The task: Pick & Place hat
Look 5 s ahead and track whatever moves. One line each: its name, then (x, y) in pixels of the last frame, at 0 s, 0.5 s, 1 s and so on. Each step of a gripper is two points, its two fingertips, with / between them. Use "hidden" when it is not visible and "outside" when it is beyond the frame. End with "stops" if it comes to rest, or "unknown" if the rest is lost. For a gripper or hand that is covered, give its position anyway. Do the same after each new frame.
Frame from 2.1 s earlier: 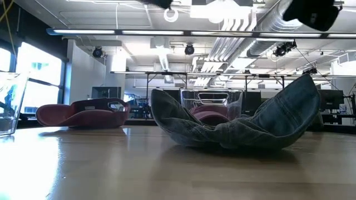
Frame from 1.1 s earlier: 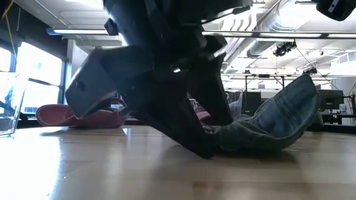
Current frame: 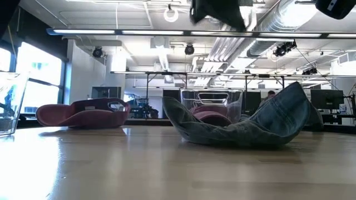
dark green baseball cap: (239, 123) (239, 123) (239, 124) (239, 120) (240, 76) (247, 35) (302, 11) (247, 3) hidden hidden hidden
robot's left gripper: (245, 26)/(245, 26) (241, 81)/(230, 79) (237, 123)/(221, 142) (221, 137)/(221, 138) (216, 2)/(216, 2) outside outside outside outside outside outside

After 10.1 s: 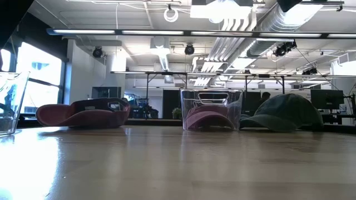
dark green baseball cap: hidden hidden hidden hidden hidden (85, 19) (50, 14) hidden (8, 12) (10, 12) hidden

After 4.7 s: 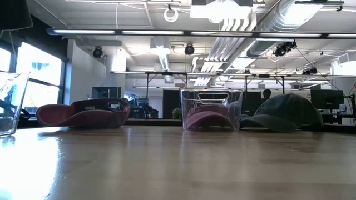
dark green baseball cap: (11, 12) hidden hidden hidden hidden (3, 39) (4, 40) hidden hidden hidden hidden

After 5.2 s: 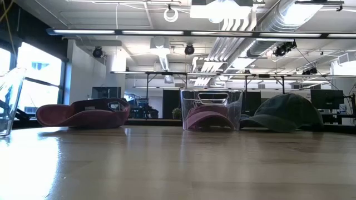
dark green baseball cap: hidden hidden hidden (1, 92) (2, 97) (3, 103) (4, 107) (4, 112) stops
pink baseball cap: (86, 114) (86, 114) (86, 114) (86, 114) (86, 114) (86, 114) (86, 114) (86, 114) (86, 114) (89, 115) (102, 115)
clear plastic bin: (7, 102) (7, 102) (7, 102) (10, 103) (13, 103) stops
robot's left gripper: outside outside outside outside outside outside outside outside (97, 58)/(112, 59) (76, 117)/(84, 124) (90, 110)/(90, 111)

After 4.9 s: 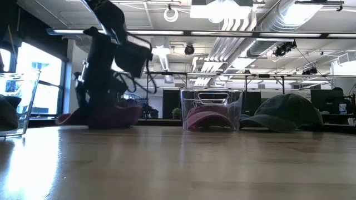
pink baseball cap: (102, 115) hidden hidden hidden hidden hidden hidden hidden (185, 16) (186, 80) (187, 119)
robot's left gripper: (85, 118)/(85, 118) (112, 27)/(112, 27) outside outside outside outside outside outside (159, 1)/outside (131, 53)/(124, 49) (100, 76)/(100, 75)
robot's right gripper: outside outside outside outside outside outside outside outside outside outside (252, 37)/(251, 49)

